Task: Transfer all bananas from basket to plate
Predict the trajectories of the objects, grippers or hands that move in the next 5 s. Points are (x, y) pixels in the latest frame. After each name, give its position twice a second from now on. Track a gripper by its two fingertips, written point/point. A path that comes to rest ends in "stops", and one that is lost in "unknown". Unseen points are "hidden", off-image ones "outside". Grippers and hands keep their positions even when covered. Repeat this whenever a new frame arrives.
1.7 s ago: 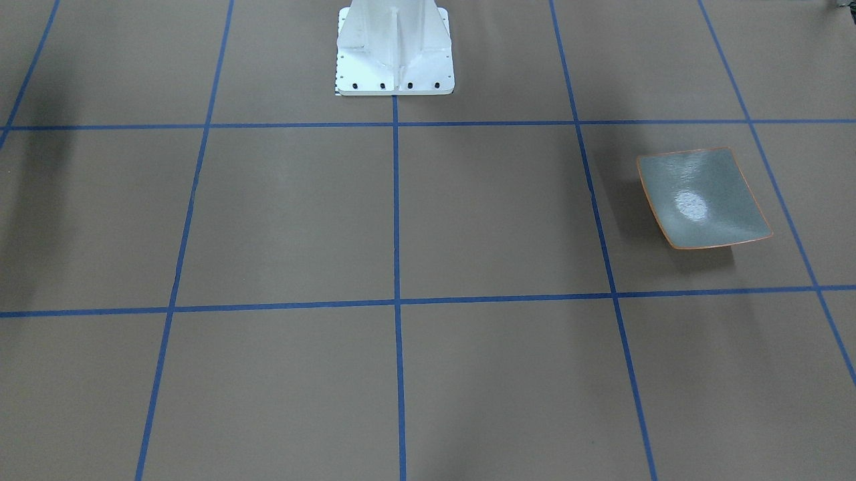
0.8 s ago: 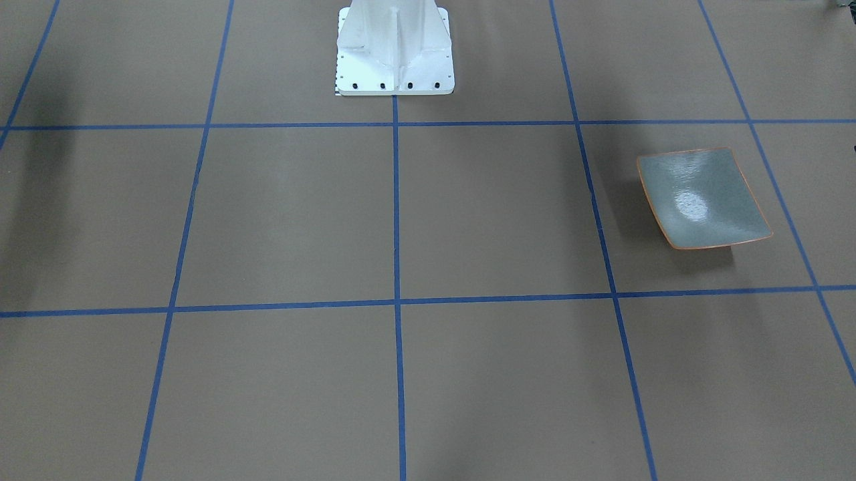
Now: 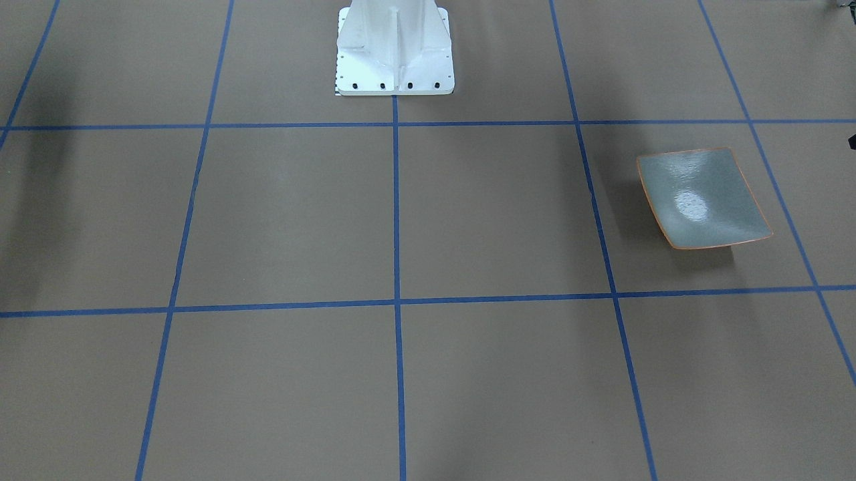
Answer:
robot's left gripper: outside/(852, 146) outside/(851, 143) outside/(848, 139) outside/(846, 137) outside/(844, 131) outside/(842, 125) outside/(840, 122) outside/(839, 117) outside/(840, 115) stops

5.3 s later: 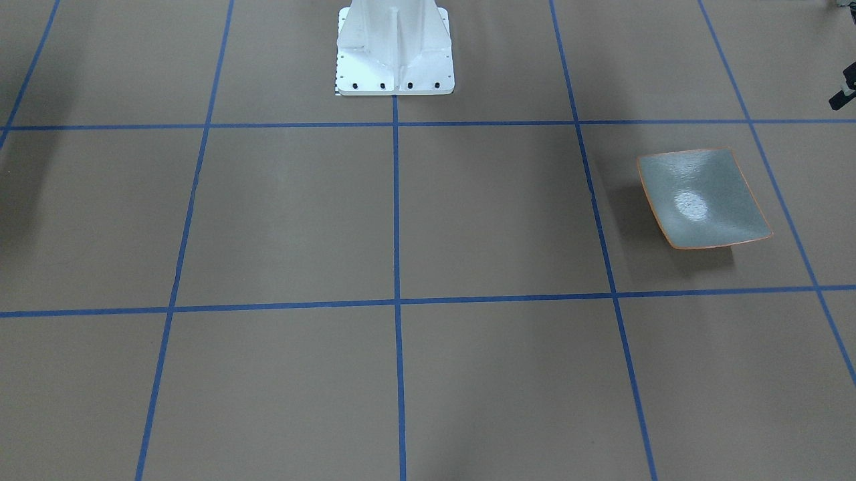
small yellow banana: hidden hidden hidden hidden (69, 217) (187, 198) (305, 179) (360, 167) (377, 161) (391, 154) (402, 144)
robot's left gripper: outside/(833, 108) outside/(832, 110) outside/(830, 127) (805, 162)/(768, 156) (702, 184)/(661, 182) (635, 198)/(593, 197) (592, 215)/(549, 206) (552, 212)/(510, 202) (496, 199)/(460, 185) (461, 179)/(431, 163) (434, 173)/(404, 156)
robot's right gripper: outside outside outside outside (181, 191)/(153, 195) (289, 166)/(264, 170) (343, 158)/(320, 163) (373, 156)/(351, 162) (387, 149)/(365, 156) (402, 140)/(381, 148) (411, 134)/(390, 143)

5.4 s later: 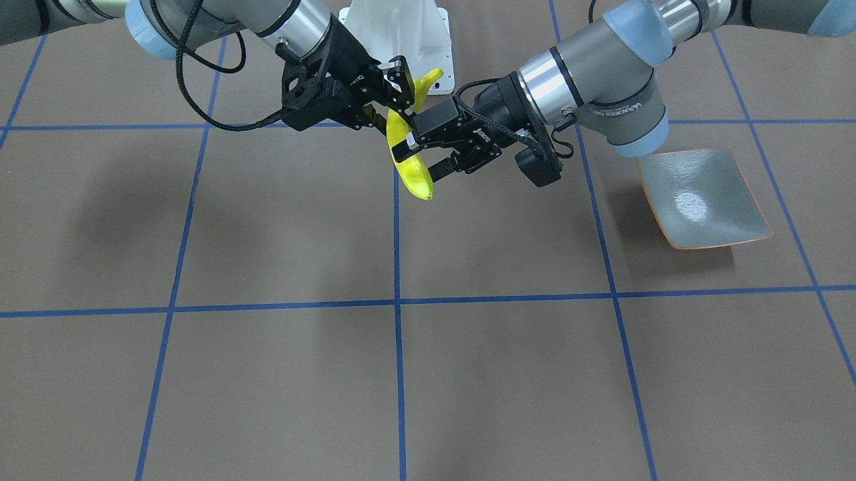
small yellow banana: (411, 136) (413, 133) (414, 132) (415, 131) (423, 128) (516, 139) (602, 153) (659, 162) (716, 172) (724, 177) (726, 182)
robot's left gripper: (428, 176)/(397, 156) (422, 174)/(391, 155) (414, 172)/(391, 157) (408, 169)/(394, 160) (421, 167)/(408, 158) (524, 177)/(514, 171) (648, 208)/(636, 205) (695, 212)/(680, 212) (722, 204)/(706, 205) (731, 206)/(714, 208) (735, 212)/(719, 214)
robot's right gripper: (415, 125)/(394, 134) (417, 121)/(396, 131) (418, 121)/(397, 130) (418, 121)/(396, 132) (416, 113)/(368, 136) (362, 138)/(315, 155) (327, 167)/(281, 178) (304, 185)/(259, 192) (300, 190)/(256, 195) stops

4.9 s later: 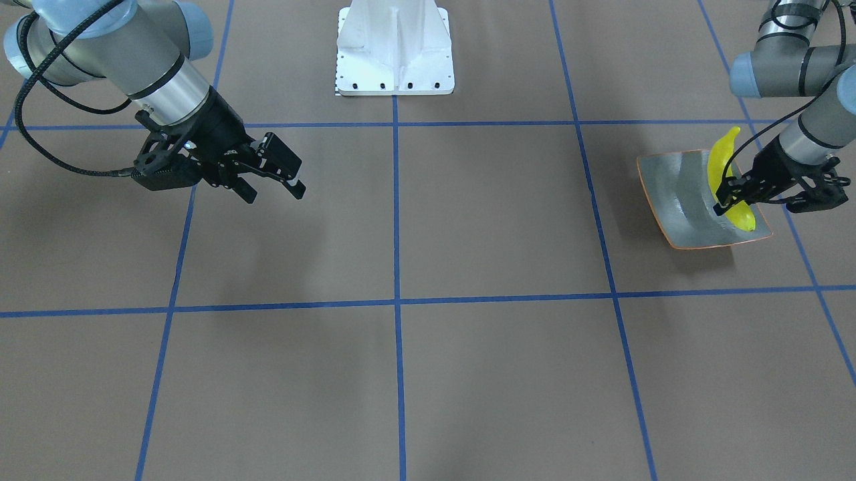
small yellow banana: (728, 180) (721, 188) (714, 195) (707, 203) stops
robot's left gripper: (734, 211)/(717, 213) (735, 216)/(718, 218) (737, 216)/(718, 218) (744, 214)/(715, 218) (738, 209)/(709, 211) (751, 193)/(720, 191) (758, 184)/(724, 181) stops
robot's right gripper: (301, 195)/(256, 199) (301, 194)/(257, 199) (301, 194)/(257, 199) (301, 194)/(256, 199) (297, 192)/(253, 197) (235, 200)/(191, 202) (83, 208)/(34, 211) outside outside outside outside

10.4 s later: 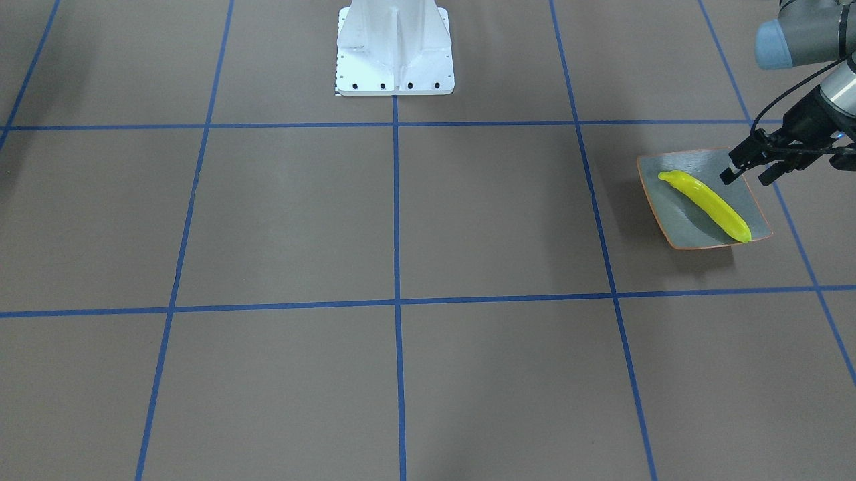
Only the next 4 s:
large yellow banana: hidden hidden hidden hidden (150, 251) (187, 241) (255, 222) (320, 203) (356, 185)
robot's left gripper: (760, 184)/(724, 182) (755, 187)/(719, 185) (736, 205)/(702, 205) (686, 232)/(654, 236) (596, 230)/(562, 236) (551, 222)/(517, 230) (516, 209)/(481, 214) (478, 189)/(441, 191) (460, 186)/(424, 189)
robot's right gripper: outside outside outside outside (109, 204)/(88, 213) (230, 182)/(209, 192) (286, 166)/(267, 177) (332, 147)/(313, 159) (373, 127)/(356, 141)

